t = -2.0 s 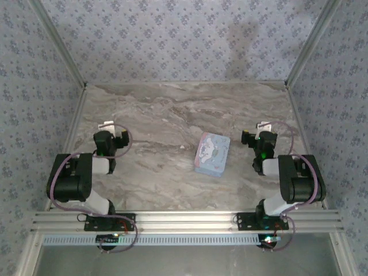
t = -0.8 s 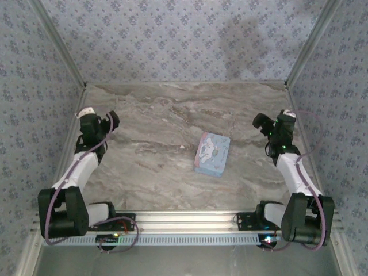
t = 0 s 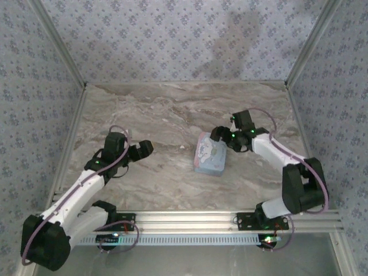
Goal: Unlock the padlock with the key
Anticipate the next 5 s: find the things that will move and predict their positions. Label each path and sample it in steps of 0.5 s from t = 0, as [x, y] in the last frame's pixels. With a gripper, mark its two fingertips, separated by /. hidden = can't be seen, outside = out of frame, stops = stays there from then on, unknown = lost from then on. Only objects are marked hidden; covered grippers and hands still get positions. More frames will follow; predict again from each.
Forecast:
light blue cartoon tin box: [210, 154] [200, 151] [199, 150] [198, 150] [195, 150] [192, 146] [190, 143] stops
robot's left gripper: [135, 152]/[150, 146] [143, 162]/[159, 157] [161, 135]/[178, 130] [184, 130]/[196, 128] [181, 139]/[193, 137] [173, 145]/[186, 143] [171, 142]/[184, 139] [153, 144]/[166, 140] [129, 170]/[140, 162] [121, 177]/[130, 167] [121, 178]/[131, 168]
robot's right gripper: [213, 137]/[227, 144] [189, 128]/[204, 131] [209, 142]/[226, 147] [211, 157]/[222, 165] [205, 152]/[215, 158] [203, 136]/[211, 142] [199, 130]/[210, 136] [203, 131]/[213, 134] [166, 150]/[174, 147] [155, 162]/[162, 158] [157, 166]/[164, 161]

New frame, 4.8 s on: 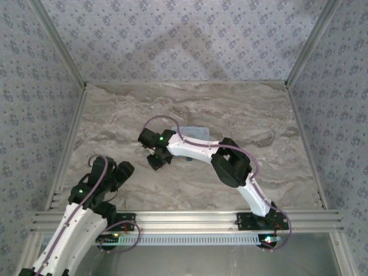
small silver key: hidden hidden hidden hidden hidden [183, 140] [191, 136] [193, 132] [194, 133] [195, 137] [198, 142]
robot's left gripper: [121, 178]/[130, 168] [122, 179]/[131, 169] [122, 179]/[131, 169] [122, 181]/[131, 170] [132, 170]/[141, 160] [160, 141]/[169, 136] [186, 130]/[191, 131] [195, 133]/[197, 135] [194, 134]/[194, 134] [192, 137]/[192, 137] [197, 142]/[197, 142]
robot's right gripper: [156, 165]/[163, 160] [158, 167]/[164, 163] [159, 167]/[162, 164] [161, 168]/[161, 168] [167, 148]/[167, 148] [186, 134]/[186, 134] [193, 132]/[194, 132] [194, 127]/[194, 127] [194, 127]/[194, 127] [195, 131]/[197, 133] [202, 137]/[205, 137]

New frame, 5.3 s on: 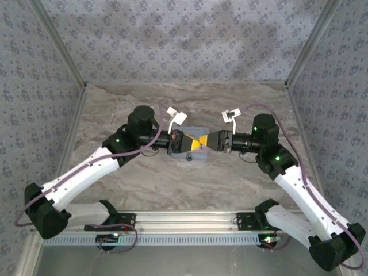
small silver key: [201, 146] [202, 148] [202, 145] [202, 139] [201, 135] [200, 133] [199, 133] [195, 130] [187, 129] [188, 129] [194, 126]
robot's left gripper: [199, 144]/[199, 144] [199, 146]/[199, 146] [196, 142]/[198, 145] [188, 137]/[193, 139] [191, 137]/[196, 129] [198, 133]/[200, 123] [205, 128]/[206, 124] [205, 127]/[205, 126] [185, 119]/[185, 119] [190, 123]/[191, 123] [196, 118]/[196, 118]
robot's right gripper: [200, 139]/[203, 139] [199, 141]/[199, 141] [202, 140]/[202, 140] [206, 134]/[206, 134] [200, 134]/[201, 133] [201, 131]/[202, 130] [200, 129]/[200, 129] [200, 132]/[201, 132] [209, 133]/[221, 127] [202, 127]/[206, 127] [196, 127]/[197, 126]

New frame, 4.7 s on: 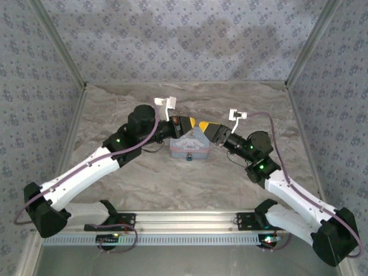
small silver key: [193, 128] [194, 125] [195, 125] [196, 126] [196, 127] [196, 128] [197, 128] [200, 126] [207, 125] [221, 119] hidden
robot's left gripper: [194, 121]/[194, 121] [195, 116]/[195, 116] [196, 117]/[197, 117] [195, 117]/[198, 116] [191, 120]/[196, 119] [197, 123]/[197, 123] [197, 122]/[197, 122] [198, 122]/[198, 122] [180, 133]/[188, 132] [172, 159]/[185, 158] [172, 156]/[187, 155]
robot's right gripper: [200, 124]/[202, 124] [195, 128]/[196, 127] [193, 127]/[194, 126] [194, 125]/[194, 125] [199, 129]/[199, 129] [198, 131]/[198, 131] [200, 129]/[200, 129] [201, 129]/[201, 129] [212, 126]/[213, 126] [222, 120]/[222, 120] [216, 116]/[216, 116]

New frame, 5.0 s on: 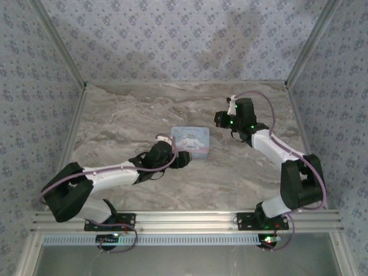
light blue cartoon tin box: [190, 143] [193, 141] [195, 139] [195, 139] [200, 137] [203, 136] stops
small blue padlock: [189, 157] [191, 155] [193, 154] [193, 154] [197, 151] [202, 151] [205, 151] stops
robot's left gripper: [172, 155]/[187, 155] [175, 143]/[189, 142] [173, 144]/[188, 142] [181, 155]/[197, 157] [192, 150]/[206, 154] [201, 152]/[212, 157] [205, 153]/[214, 157] [206, 154]/[213, 156] [206, 153]/[213, 154] [206, 153]/[211, 153] [207, 152]/[210, 152]

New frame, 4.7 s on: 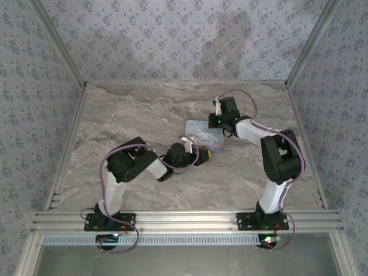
small blue padlock: [205, 151] [205, 150] [205, 150] [206, 150] [207, 148] [208, 146] [209, 145] [210, 145] [210, 144] [210, 142] [209, 140]
small silver key: hidden hidden hidden [221, 127] [219, 151] [215, 155] [215, 152] [213, 150] [212, 149] [211, 147] [211, 144]
robot's left gripper: [207, 152]/[210, 153] [207, 152]/[208, 152] [206, 153]/[207, 153] [205, 153]/[206, 153] [206, 149]/[207, 149] [207, 148]/[208, 147] [208, 146]/[209, 146] [209, 145]/[210, 145] [209, 145]/[210, 145] [209, 143]/[209, 143] [208, 140]/[209, 140]
robot's right gripper: [210, 119]/[211, 119] [211, 118]/[211, 118] [219, 117]/[219, 117] [224, 127]/[224, 127] [222, 154]/[222, 154] [218, 158]/[218, 158] [217, 154]/[217, 155] [215, 152]/[215, 152] [214, 151]/[215, 152] [214, 149]/[214, 149] [214, 146]/[214, 146]

